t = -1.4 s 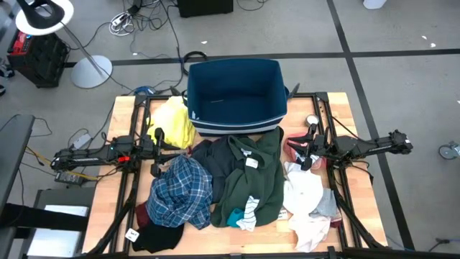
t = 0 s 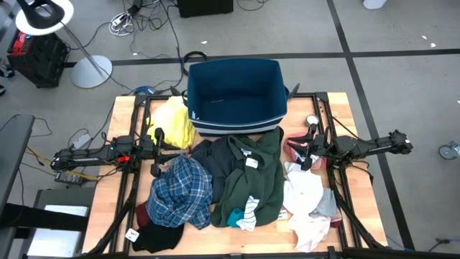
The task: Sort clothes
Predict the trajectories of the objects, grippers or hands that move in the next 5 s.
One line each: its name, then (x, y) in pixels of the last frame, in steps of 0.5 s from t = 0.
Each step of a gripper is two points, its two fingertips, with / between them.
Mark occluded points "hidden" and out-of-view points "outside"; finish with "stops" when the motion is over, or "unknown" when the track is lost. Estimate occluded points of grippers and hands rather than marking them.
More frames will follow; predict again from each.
robot's left gripper: (180, 149)/(180, 154) (180, 149)/(180, 154) (176, 138)/(175, 143) (187, 141)/(187, 145) (184, 156)/(186, 160) (184, 160)/(187, 164) (187, 166)/(190, 170) (185, 165)/(191, 171) (184, 165)/(192, 171) (185, 176)/(190, 181) (185, 172)/(185, 172)

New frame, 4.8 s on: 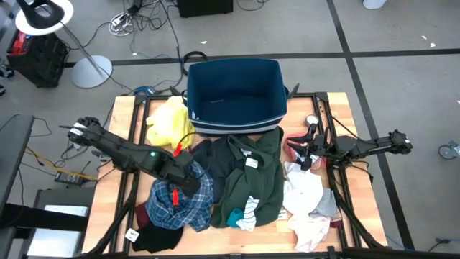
blue plaid shirt: (180, 196) (181, 182) (184, 163) (190, 149) (191, 146) (206, 119) (222, 94) (227, 96) (233, 97) stops
robot's left gripper: (188, 177)/(188, 178) (182, 157)/(182, 158) (179, 130)/(179, 130) (182, 143)/(182, 143) (180, 123)/(180, 123) (194, 86)/(194, 86) (215, 37)/(215, 37) (248, 54)/(248, 54) (233, 57)/(236, 61) (205, 74)/(208, 80) (205, 126)/(208, 134)

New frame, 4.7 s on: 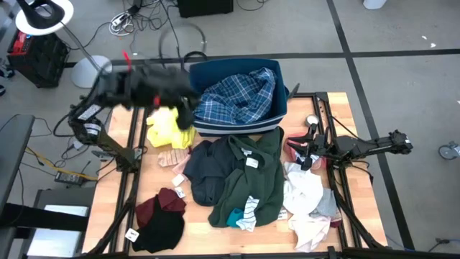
dark green sweater: (252, 181) (252, 181) (252, 181) (252, 181) (252, 181) (252, 181) (252, 180) (251, 179) (251, 172) (251, 142) (252, 111)
teal and striped socks: (244, 215) (244, 215) (244, 215) (244, 215) (244, 215) (244, 215) (244, 215) (244, 215) (245, 215) (250, 216) (255, 216)
robot's left gripper: (201, 95)/(204, 102) (206, 140)/(208, 147) (190, 147)/(192, 152) (186, 149)/(188, 153) (186, 149)/(188, 153) (186, 149)/(188, 153) (189, 153)/(189, 158) (190, 159)/(190, 164) stops
robot's right gripper: (287, 142)/(288, 138) (287, 142)/(288, 138) (286, 145)/(287, 141) (279, 142)/(281, 137) (275, 149)/(276, 144) (262, 159)/(264, 147) (254, 157)/(256, 148) (251, 149)/(251, 148) (247, 122)/(247, 122) (252, 80)/(252, 79) (272, 30)/(272, 30)

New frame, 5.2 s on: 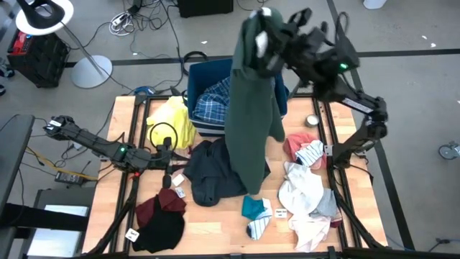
dark green sweater: (252, 99) (245, 106) (246, 124) (246, 127) (246, 127) (245, 126) (245, 126) (244, 126) (244, 126) (243, 125) (234, 122)
robot's right gripper: (261, 13)/(261, 13) (236, 24)/(236, 24) (246, 77)/(246, 77) (243, 85)/(245, 82) (240, 89)/(244, 83) (250, 79)/(254, 73) (277, 104)/(279, 98) (275, 139)/(278, 133) (256, 155)/(258, 148) (241, 156)/(244, 145) (219, 152)/(219, 150)

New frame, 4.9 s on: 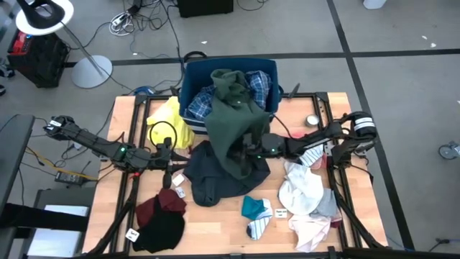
dark green sweater: (236, 122) (226, 122) (221, 102) (227, 104) stops
robot's right gripper: (223, 153)/(223, 149) (207, 138)/(207, 138) (212, 66)/(212, 66) (226, 70)/(226, 70) (236, 96)/(236, 96) (238, 94)/(238, 93) (242, 92)/(246, 87) (264, 93)/(266, 86) (279, 135)/(280, 129) (265, 160)/(264, 154) (257, 162)/(257, 156)

